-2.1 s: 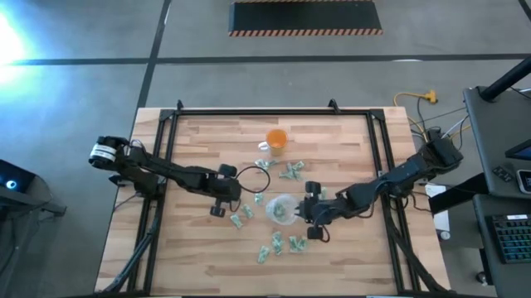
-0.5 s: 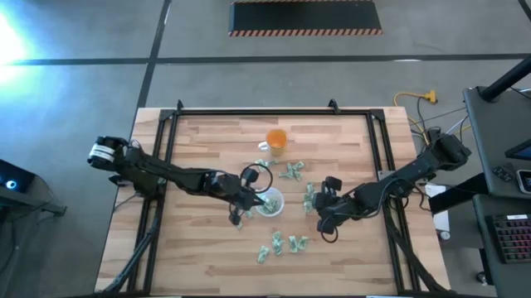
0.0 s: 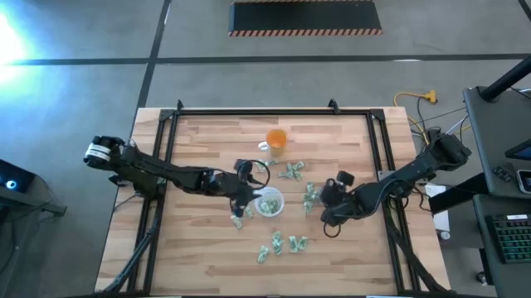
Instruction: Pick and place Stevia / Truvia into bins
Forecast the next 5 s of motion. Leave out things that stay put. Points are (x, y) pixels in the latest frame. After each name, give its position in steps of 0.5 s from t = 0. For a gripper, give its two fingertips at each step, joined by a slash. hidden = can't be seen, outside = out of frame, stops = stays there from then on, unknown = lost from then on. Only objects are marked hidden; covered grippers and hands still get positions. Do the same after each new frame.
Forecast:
green sweetener packet: (236, 221) (236, 221) (236, 221) (236, 221) (236, 221) (236, 221) (236, 221) (236, 221) (235, 217) (237, 206) (258, 195)
green sweetener packet: (320, 194) (320, 194) (320, 194) (314, 191) (303, 186) (286, 195) (274, 200) stops
robot's left gripper: (263, 184)/(261, 194) (257, 180)/(256, 190) (255, 180)/(254, 190) (254, 179)/(253, 189) (249, 176)/(248, 186) (239, 197)/(237, 207) (238, 211)/(235, 221) (240, 218)/(236, 227) (236, 220)/(235, 221) (237, 194)/(236, 194) (258, 192)/(258, 193)
robot's right gripper: (324, 196)/(327, 191) (323, 194)/(327, 189) (324, 197)/(327, 193) (323, 195)/(323, 195) (304, 187)/(305, 187) (283, 197)/(283, 196) (274, 199)/(274, 199) (274, 200)/(274, 196) (281, 202)/(281, 197) (308, 199)/(309, 195) (308, 199)/(309, 194)

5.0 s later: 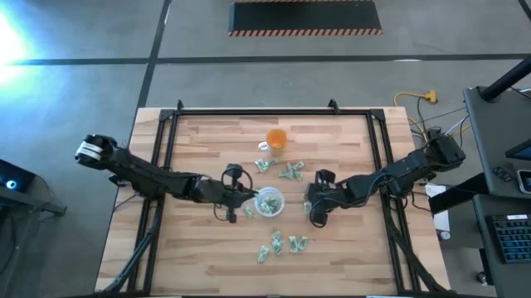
green sweetener packet: (258, 195) (268, 200) stops
green sweetener packet: hidden (309, 197) (309, 197) (309, 197) (308, 196) (301, 196) (288, 197) (276, 199) (270, 201) stops
robot's left gripper: (258, 192)/(258, 193) (266, 192)/(265, 197) (257, 184)/(256, 194) (243, 178)/(242, 189) (239, 179)/(238, 189) (234, 180)/(233, 191) (236, 186)/(234, 197) (244, 197)/(242, 206) (248, 201)/(246, 211) (247, 207)/(246, 211) (247, 206)/(247, 206)
robot's right gripper: (308, 199)/(309, 194) (308, 197)/(309, 193) (308, 198)/(310, 192) (310, 200)/(312, 194) (311, 197)/(312, 196) (304, 196)/(304, 196) (288, 194)/(288, 194) (275, 200)/(275, 200) (275, 203)/(275, 198) (298, 202)/(299, 196) (314, 203)/(315, 200)

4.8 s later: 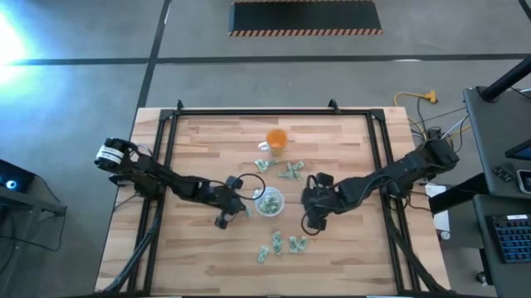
green sweetener packet: (247, 211) (250, 196) (260, 200) (262, 202) (265, 203) stops
green sweetener packet: hidden hidden hidden hidden (313, 195) (313, 195) (313, 195) (313, 195) (312, 195) (307, 193) (285, 196)
robot's left gripper: (246, 208)/(246, 208) (247, 194)/(247, 194) (258, 200)/(258, 200) (267, 198)/(266, 201) (258, 188)/(256, 198) (243, 181)/(241, 191) stops
robot's right gripper: (309, 204)/(310, 199) (321, 201)/(322, 199) (320, 196)/(321, 193) (320, 193)/(321, 191) (316, 193)/(319, 188) (318, 193)/(324, 188) (315, 196)/(320, 191) (314, 201)/(318, 195) (320, 199)/(322, 197) (312, 196)/(312, 196) (283, 197)/(283, 197)

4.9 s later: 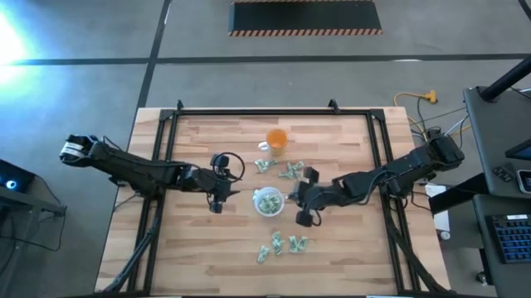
green sweetener packet: (258, 197) (258, 197) (258, 197) (258, 197) (258, 197) (257, 196) (250, 191) (248, 187) (256, 192) (266, 198) (268, 200)
green sweetener packet: (287, 195) (277, 198) (270, 201) stops
robot's left gripper: (241, 179)/(240, 189) (242, 181)/(240, 191) (249, 185)/(247, 194) (255, 192)/(252, 201) (259, 192)/(256, 201) (257, 192)/(255, 200) (252, 192)/(252, 193) (246, 180)/(246, 180) (257, 194)/(257, 194) (265, 198)/(265, 198) (264, 194)/(262, 202)
robot's right gripper: (288, 197)/(288, 197) (276, 200)/(276, 199) (272, 204)/(272, 202) (273, 206)/(273, 197) (285, 206)/(286, 198) (296, 208)/(297, 202) (308, 209)/(309, 204) stops

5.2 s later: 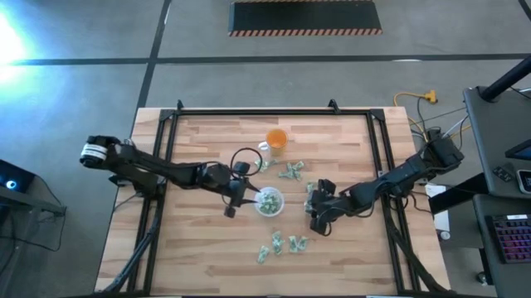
green sweetener packet: (308, 207) (308, 207) (308, 207) (296, 206) (285, 206) (280, 204) (274, 203) stops
robot's left gripper: (260, 192)/(258, 200) (248, 186)/(246, 195) (245, 183)/(243, 192) (238, 169)/(238, 178) (237, 161)/(238, 169) (240, 161)/(242, 169) (243, 159)/(245, 166) (256, 156)/(257, 163) (260, 157)/(259, 164) (261, 161)/(261, 168) (255, 165)/(255, 166)
robot's right gripper: (306, 210)/(308, 203) (307, 210)/(309, 203) (308, 208)/(309, 205) (299, 208)/(299, 207) (283, 205)/(283, 203) (276, 196)/(276, 193) (282, 199)/(282, 191) (297, 207)/(298, 200) (299, 212)/(300, 206) stops

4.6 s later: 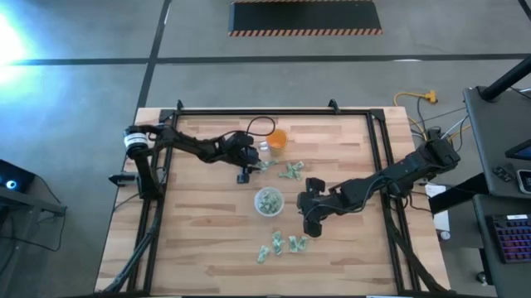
green sweetener packet: (261, 166) (256, 169) (250, 172) (256, 183) (265, 196) (267, 198) stops
robot's left gripper: (260, 161)/(260, 168) (253, 166)/(253, 167) (248, 167)/(248, 167) (257, 187)/(257, 187) (265, 193)/(264, 194) (264, 189)/(260, 198) (254, 183)/(251, 192) (250, 178)/(247, 187) stops
robot's right gripper: (299, 212)/(300, 206) (299, 212)/(300, 206) (301, 209)/(302, 203) (304, 208)/(305, 204) (304, 208)/(305, 204) (312, 194)/(313, 191) (309, 184)/(314, 177) (307, 185)/(312, 178) (308, 186)/(314, 181) (308, 185)/(309, 184) (296, 185)/(296, 185)

